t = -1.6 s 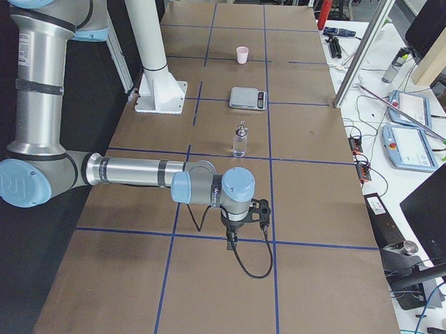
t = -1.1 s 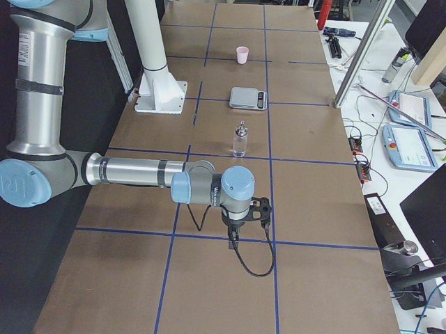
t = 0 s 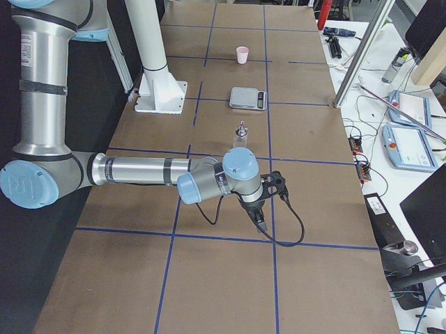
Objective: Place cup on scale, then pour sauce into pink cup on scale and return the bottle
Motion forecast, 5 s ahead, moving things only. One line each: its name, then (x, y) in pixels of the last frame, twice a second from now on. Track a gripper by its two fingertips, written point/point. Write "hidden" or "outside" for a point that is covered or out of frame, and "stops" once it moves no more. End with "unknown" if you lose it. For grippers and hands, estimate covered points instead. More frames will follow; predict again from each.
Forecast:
pink cup: (242, 55) (242, 55) (242, 55) (242, 55) (242, 55) (242, 55) (242, 55) (245, 61) (250, 68) (249, 77) (247, 86)
right gripper: (263, 232)/(263, 228) (269, 227)/(269, 223) (274, 223)/(274, 219) (273, 225)/(273, 221) stops
left gripper: outside outside (264, 13)/(264, 11) (254, 30)/(254, 28) (245, 47)/(245, 45) (243, 49)/(243, 47) (242, 49)/(242, 47) (245, 55)/(245, 53) (250, 62)/(250, 60) (249, 71)/(249, 69) (247, 80)/(247, 78)

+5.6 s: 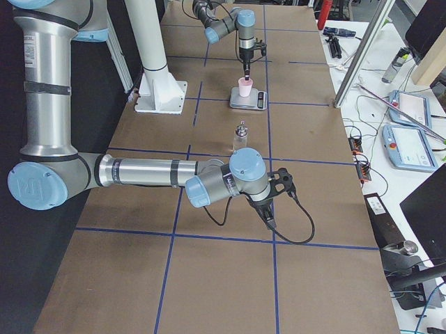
right gripper: (272, 228)/(272, 224) (276, 216)/(276, 212) (279, 202)/(278, 197) (262, 172)/(263, 167) (246, 142)/(247, 136) (234, 125)/(236, 117) (230, 131)/(232, 118) (229, 137)/(231, 121) (231, 142)/(232, 126) (233, 147)/(233, 132) (234, 150)/(235, 135)
left gripper: (247, 81)/(247, 78) (253, 67)/(253, 64) (258, 55)/(258, 51) outside outside outside outside outside outside outside outside

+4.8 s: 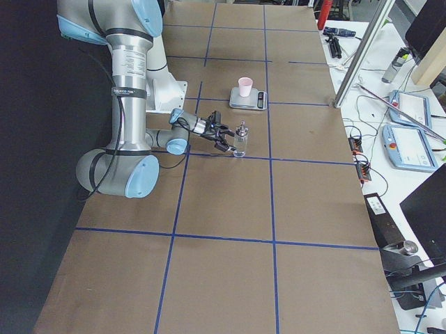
clear glass sauce bottle with metal spout: (240, 141) (241, 142) (241, 142) (241, 142) (241, 142) (241, 141) (243, 135) (243, 128) (244, 120) (245, 110) (246, 101)
right gripper: (233, 150)/(234, 134) (235, 151)/(236, 136) (237, 153)/(238, 137) (239, 153)/(240, 137) (241, 152)/(241, 136) (242, 150)/(243, 135) (244, 144)/(244, 130) (245, 137)/(245, 125) (245, 128)/(245, 117) (246, 117)/(247, 107) (248, 106)/(248, 98)

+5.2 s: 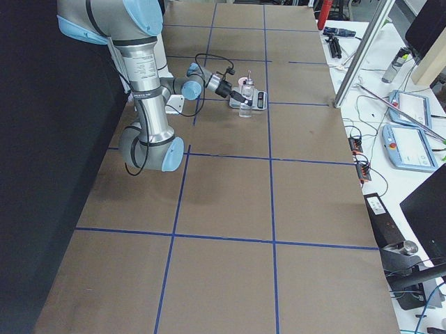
clear glass sauce bottle with metal spout: (247, 97) (248, 95) (249, 92) (250, 89) (251, 89) (253, 89) stops
right gripper: (248, 102)/(249, 95) (249, 99)/(250, 92) (251, 96)/(251, 89) (252, 93)/(252, 86) (254, 93)/(254, 85) (256, 93)/(256, 85) (257, 92)/(258, 85) stops

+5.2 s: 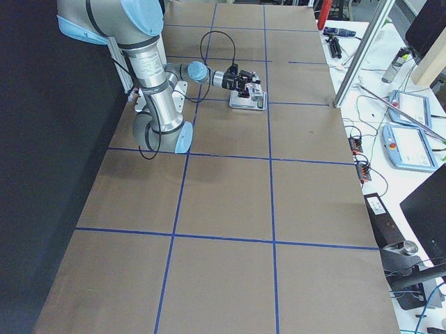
clear glass sauce bottle with metal spout: (254, 86) (255, 86) (255, 86) (255, 86) (249, 82) (244, 78) (240, 84) (237, 97) (235, 111) (235, 125) (236, 133)
right gripper: (256, 91)/(259, 82) (256, 91)/(259, 82) (256, 91)/(259, 82) (256, 90)/(259, 82) (252, 88)/(253, 80) (247, 85)/(247, 78) (244, 92)/(243, 84) (241, 107)/(241, 96) (239, 121)/(238, 109) (239, 135)/(238, 122) (239, 142)/(238, 130)

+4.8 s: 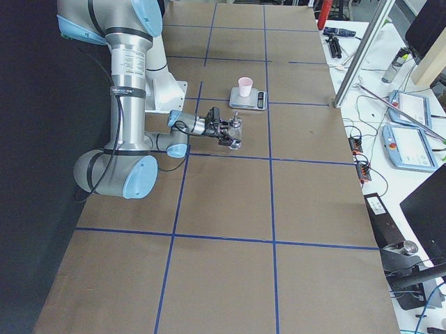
right gripper: (239, 141)/(238, 129) (239, 143)/(238, 131) (239, 145)/(238, 132) (239, 147)/(238, 134) (239, 147)/(238, 134) (239, 148)/(239, 135) stops

